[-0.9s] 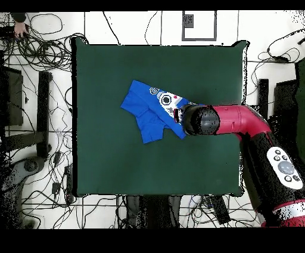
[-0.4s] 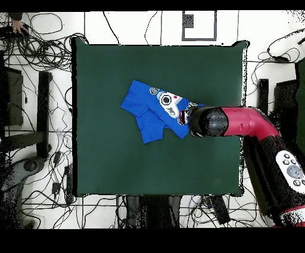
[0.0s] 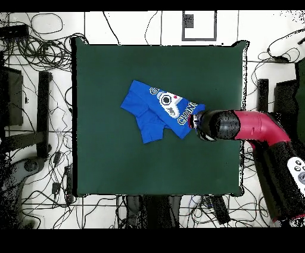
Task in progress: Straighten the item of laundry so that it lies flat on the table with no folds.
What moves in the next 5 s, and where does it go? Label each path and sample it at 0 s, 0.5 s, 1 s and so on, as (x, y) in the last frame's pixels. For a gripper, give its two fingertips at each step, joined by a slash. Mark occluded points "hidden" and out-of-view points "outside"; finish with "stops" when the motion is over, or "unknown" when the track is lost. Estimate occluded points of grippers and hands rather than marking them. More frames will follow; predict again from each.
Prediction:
gripper: (190, 116)/(200, 116) (195, 119)/(205, 118) (194, 117)/(204, 117) (193, 114)/(203, 113) (196, 117)/(206, 117) (199, 123)/(208, 124) (201, 123)/(210, 127) (208, 119)/(216, 125) (214, 119)/(221, 126) (210, 121)/(217, 128) (208, 124)/(215, 131)

